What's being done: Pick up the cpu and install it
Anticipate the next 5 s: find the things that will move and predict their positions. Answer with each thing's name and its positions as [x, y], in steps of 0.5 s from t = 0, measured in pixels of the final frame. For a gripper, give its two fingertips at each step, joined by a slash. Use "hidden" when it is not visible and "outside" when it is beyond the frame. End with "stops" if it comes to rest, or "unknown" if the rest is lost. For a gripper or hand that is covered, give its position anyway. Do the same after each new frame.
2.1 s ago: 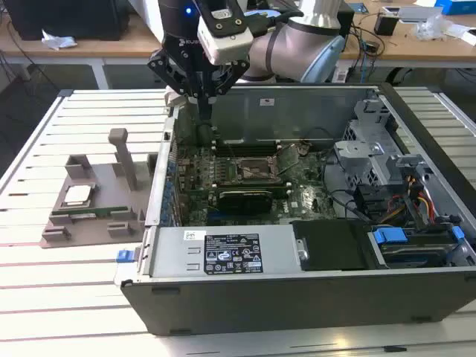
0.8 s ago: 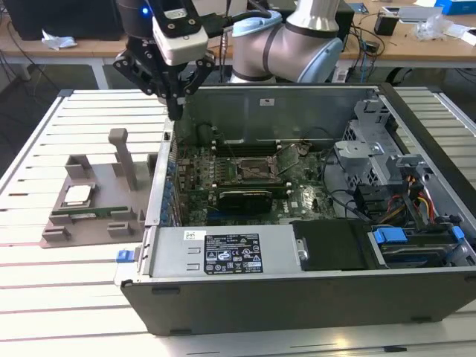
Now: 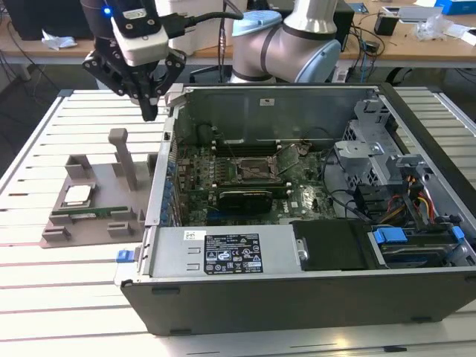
gripper: [154, 118]/[154, 118] [140, 118]/[140, 118] [126, 118]/[126, 118] [111, 119]/[111, 119] [99, 119]/[98, 119] [85, 119]/[84, 119] [66, 119]/[66, 119] [47, 120]/[46, 120] [37, 120]/[37, 120] [25, 120]/[24, 120] [14, 120]/[14, 120]

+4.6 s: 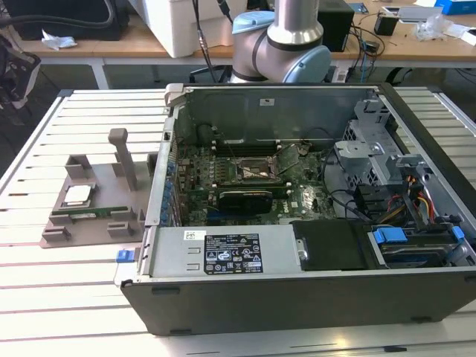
gripper: [23, 120]/[22, 120] [14, 120]/[14, 120] [14, 120]/[13, 120] [17, 121]/[10, 120] [28, 120]/outside [28, 121]/outside [31, 125]/outside [32, 127]/[1, 127] [34, 131]/[4, 131] [36, 134]/[6, 134] [37, 137]/[7, 136]

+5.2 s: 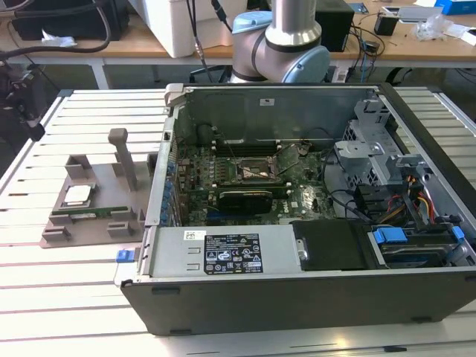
gripper: [38, 137]/[8, 137] [39, 139]/[9, 139] [40, 142]/[11, 141] [41, 144]/[12, 143] [43, 147]/[14, 146] [44, 149]/[16, 149] [46, 151]/[17, 151] [47, 155]/[19, 154] [49, 157]/[21, 156] [50, 159]/[22, 159] [51, 161]/[24, 161]

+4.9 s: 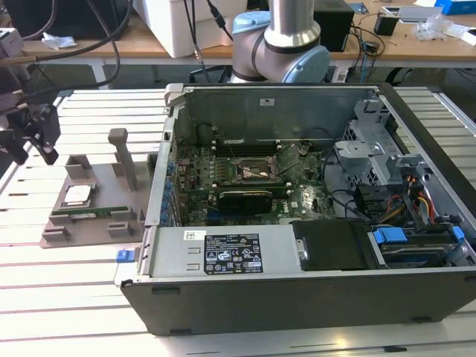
gripper: [51, 161]/[23, 160] [52, 163]/[25, 163] [53, 165]/[26, 165] [54, 167]/[27, 167] [55, 169]/[28, 168] [56, 171]/[30, 170] [57, 172]/[31, 172] [59, 174]/[32, 174] [60, 177]/[33, 176] [61, 179]/[35, 178] [62, 181]/[36, 180]

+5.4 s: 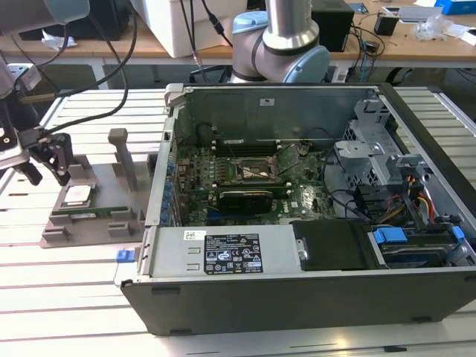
gripper: [63, 182]/[37, 182] [64, 183]/[38, 183] [65, 185]/[39, 185] [70, 190]/[44, 189] [77, 190]/[53, 190] [80, 189]/[56, 189] [81, 188]/[57, 189] [85, 190]/[60, 191] stops

